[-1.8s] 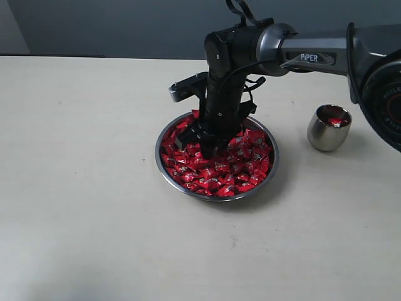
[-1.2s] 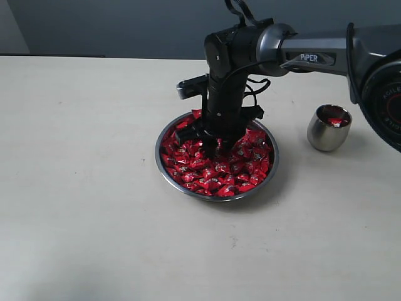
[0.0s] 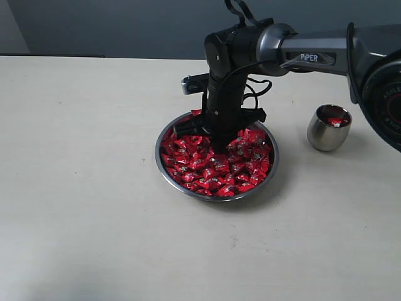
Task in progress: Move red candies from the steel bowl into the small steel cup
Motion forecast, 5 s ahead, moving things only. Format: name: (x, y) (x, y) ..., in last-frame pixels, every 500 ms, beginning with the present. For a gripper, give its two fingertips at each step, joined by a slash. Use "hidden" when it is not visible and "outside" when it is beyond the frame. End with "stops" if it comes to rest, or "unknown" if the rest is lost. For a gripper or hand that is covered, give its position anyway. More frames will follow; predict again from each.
red wrapped candy: hidden hidden (234, 121) (286, 104) (352, 83) (346, 97) (339, 111) (335, 120) stops
robot's right gripper: (213, 155)/(213, 155) (215, 147)/(215, 147) (223, 127)/(224, 126) (274, 102)/(274, 102) (349, 82)/(349, 82) (335, 99)/(335, 99) (328, 111)/(330, 111) (307, 103)/(323, 104) (210, 125)/(223, 122) (207, 152)/(215, 142) (206, 146)/(211, 135)

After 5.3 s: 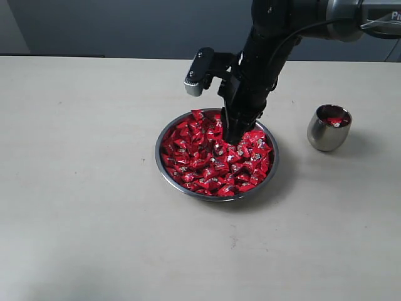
red wrapped candy: (199, 164) (199, 164) hidden hidden hidden hidden hidden hidden hidden (196, 161) (290, 95)
robot's right gripper: (220, 143)/(224, 131) (210, 168)/(210, 154) (189, 156)/(191, 142) (193, 170)/(194, 157) (193, 177)/(194, 164) (189, 177)/(190, 164) (188, 177)/(189, 164) (191, 179)/(192, 166) (193, 172)/(193, 163) (191, 160)/(193, 151) (276, 97)/(286, 91)

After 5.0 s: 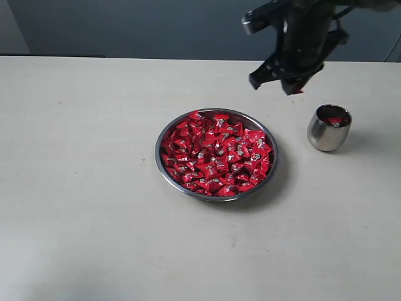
red wrapped candy: (296, 90) (362, 89) (339, 102) (335, 112) (332, 119) stops
robot's right gripper: (285, 93)/(296, 88) (347, 89)/(359, 88) (328, 103)/(339, 103) (326, 112)/(337, 112) (321, 115)/(340, 114) (307, 95)/(326, 96) (195, 107)/(211, 102) (187, 126)/(205, 124) (165, 113)/(185, 114) (162, 114)/(182, 117) (161, 114)/(181, 118)

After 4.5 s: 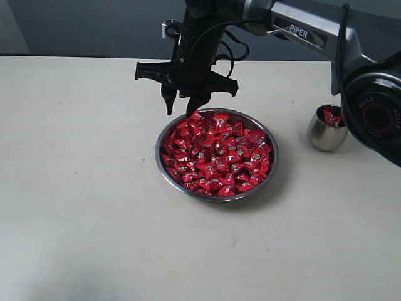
red wrapped candy: (196, 147) (196, 147) (196, 147) (196, 147) (196, 147) (195, 148) (195, 149) (195, 149) (194, 149) (191, 138) (197, 113)
robot's right gripper: (162, 114)/(182, 117) (161, 114)/(181, 118) (164, 116)/(184, 122) (181, 131)/(201, 135) (175, 139)/(194, 144) (176, 146)/(194, 151) (176, 146)/(195, 151) (181, 144)/(199, 149) (189, 146)/(191, 147) (189, 143)/(189, 143) (189, 115)/(189, 115)

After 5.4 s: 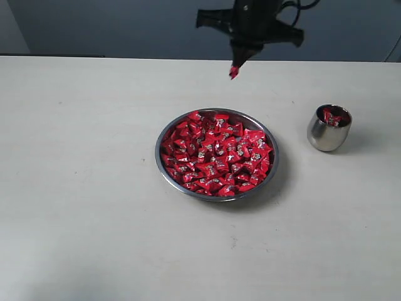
red wrapped candy: (234, 71) (316, 75) (349, 101) (346, 107) (343, 114) (340, 120) (340, 120) (339, 120) hidden hidden hidden
robot's right gripper: (235, 64)/(236, 64) (314, 68)/(314, 68) (348, 95)/(348, 95) (343, 105)/(343, 105) (339, 113)/(339, 113) (338, 115)/(344, 115) (318, 93)/(339, 94) (177, 130)/(195, 129) (176, 151)/(181, 150) (165, 153)/(179, 146) (167, 161)/(181, 154)

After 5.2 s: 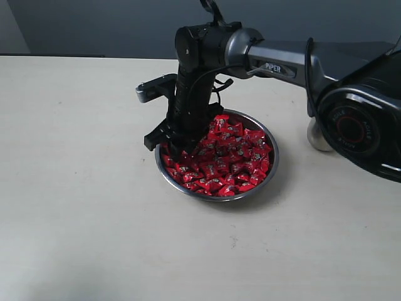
robot's right gripper: (168, 162)/(182, 155) (179, 158)/(179, 158) (182, 157)/(182, 157) (184, 152)/(184, 152) (170, 160)/(182, 150) (174, 171)/(186, 161) (175, 175)/(186, 164) (174, 163)/(181, 157) (174, 164)/(183, 157) (170, 164)/(183, 152) (168, 162)/(182, 150)

